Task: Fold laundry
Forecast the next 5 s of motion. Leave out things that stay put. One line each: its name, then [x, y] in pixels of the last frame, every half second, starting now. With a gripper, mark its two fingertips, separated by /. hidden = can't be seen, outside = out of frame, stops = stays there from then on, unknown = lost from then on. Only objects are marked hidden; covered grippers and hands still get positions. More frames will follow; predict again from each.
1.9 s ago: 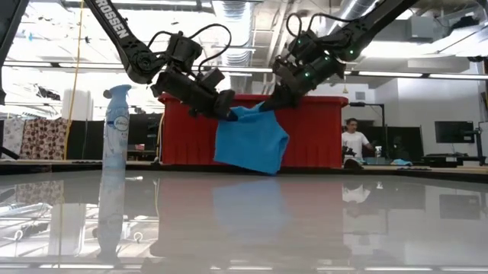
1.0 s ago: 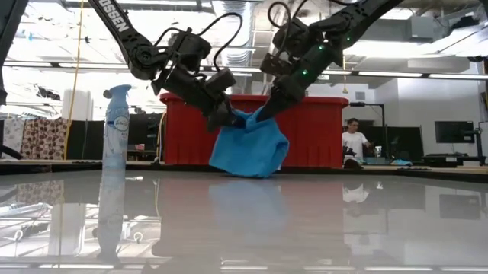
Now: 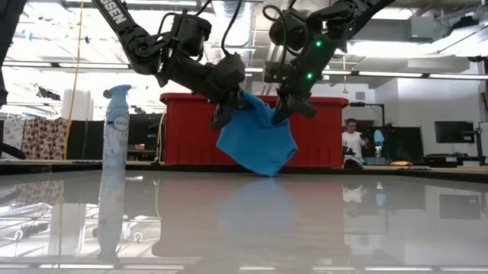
blue cloth: [256, 135] [256, 138] [255, 149] [249, 135] [242, 152] [241, 152] [250, 144] [256, 140] [253, 146] [279, 151] [337, 165]
robot's left gripper: [254, 106]/[254, 106] [249, 116]/[249, 116] [241, 129]/[241, 129] [237, 110]/[237, 110] [232, 133]/[232, 133] [219, 139]/[219, 139] [232, 93]/[232, 93] [229, 145]/[229, 145] [233, 121]/[233, 121] [253, 131]/[256, 138] [251, 182]/[257, 197]
robot's right gripper: [273, 123]/[273, 122] [276, 120]/[275, 120] [275, 136]/[274, 135] [268, 123]/[268, 122] [263, 151]/[263, 150] [271, 156]/[270, 155] [281, 117]/[281, 116] [283, 140]/[283, 139] [294, 169]/[293, 164] [328, 216]/[324, 210] [432, 207]/[420, 204]

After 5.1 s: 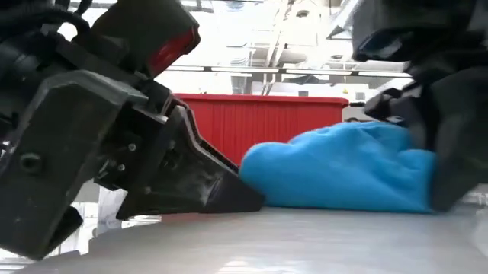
blue cloth: [349, 168] [378, 172] [381, 167] [373, 167] [353, 167] [329, 169] [317, 169] [316, 169] [312, 171] [312, 172] [317, 170]
robot's left gripper: [240, 208]/[244, 227] [214, 178]/[216, 189] [223, 121]/[229, 122] [296, 48]/[307, 30] [327, 93]/[334, 82] [329, 154]/[333, 153] [305, 181]/[309, 180] [305, 144]/[309, 143] [298, 147]/[302, 147] [268, 178]/[270, 179] [278, 116]/[281, 116]
robot's right gripper: [469, 214]/[452, 211] outside/[483, 217] outside outside/[464, 174] outside/[440, 172] [464, 173]/[420, 170] [421, 127]/[402, 129] [340, 89]/[340, 92] [324, 167]/[324, 167] [321, 183]/[322, 182] [323, 156]/[323, 156]

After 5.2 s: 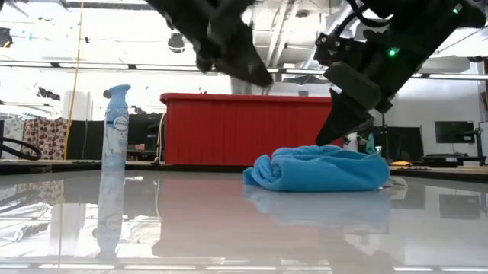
blue cloth: [319, 169] [319, 170] [317, 170] [317, 170] [332, 169] [359, 169] [387, 168] [390, 167] [391, 167] [399, 167] [401, 168]
robot's left gripper: [269, 78]/[272, 77] [256, 40]/[258, 38] [245, 43]/[248, 40] outside outside outside outside outside outside outside outside
robot's right gripper: [319, 143]/[320, 143] [310, 148]/[311, 148] [311, 170]/[311, 170] [291, 109]/[291, 109] [293, 179]/[294, 180] [344, 181]/[345, 181] [366, 168]/[366, 168] [354, 143]/[354, 143] [373, 177]/[373, 177] [374, 170]/[375, 170] [380, 145]/[381, 145]

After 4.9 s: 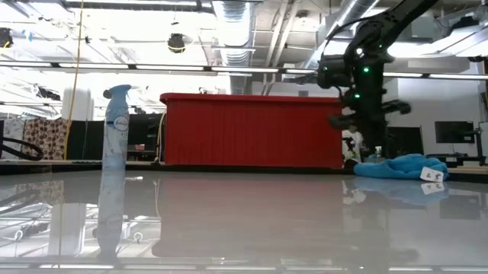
robot's left gripper: outside outside outside outside outside outside outside outside [203, 26]/[208, 22] [226, 67]/[231, 66] [220, 112]/[225, 111]
robot's right gripper: [370, 147]/[370, 146] [415, 150]/[416, 150] [435, 178]/[436, 178] [408, 151]/[409, 151] [421, 166]/[421, 166] [388, 152]/[390, 152] [326, 123]/[328, 122] [274, 41]/[280, 42] [294, 51]/[306, 52] [301, 55]/[312, 56] [300, 63]/[311, 63]

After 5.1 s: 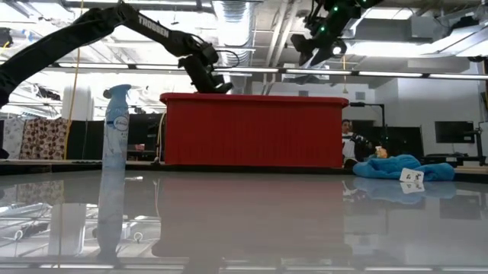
robot's left gripper: [219, 116]/[225, 115] [216, 139]/[222, 137] [229, 125]/[229, 125] [234, 56]/[234, 56] outside [230, 53]/[232, 52] [237, 98]/[241, 95] [227, 127]/[232, 125] [225, 143]/[227, 143] [233, 102]/[233, 102] [235, 54]/[235, 54]
robot's right gripper: [298, 66]/[309, 66] [294, 67]/[305, 68] [293, 66]/[304, 67] [293, 66]/[304, 68] [271, 54]/[279, 54] [268, 85]/[274, 82] [273, 81]/[279, 82] [272, 85]/[278, 87] [271, 85]/[276, 86] [271, 84]/[276, 86] [267, 78]/[272, 76]

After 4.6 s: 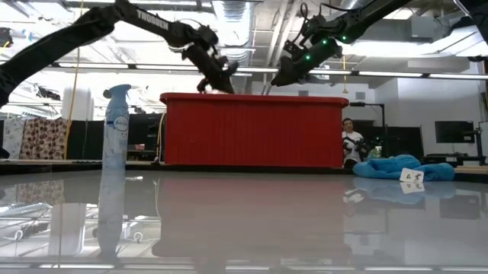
white cloth: hidden [230, 93] hidden hidden hidden hidden hidden hidden [228, 74] stops
robot's left gripper: [235, 92]/[235, 92] [233, 44]/[233, 44] [224, 35]/[224, 35] [221, 102]/[226, 100] [217, 135]/[225, 133] [222, 158]/[225, 157] [236, 106]/[236, 106] [232, 44]/[232, 44] [228, 27]/[228, 27] [228, 27]/[228, 27] [233, 24]/[233, 23]
robot's right gripper: [270, 84]/[276, 85] [269, 81]/[273, 78] [264, 98]/[270, 96] [265, 102]/[272, 102] [260, 102]/[266, 102] [258, 100]/[264, 99] [266, 99]/[273, 98] [273, 100]/[279, 98] [259, 91]/[264, 90] [252, 87]/[259, 86] [250, 86]/[257, 85]

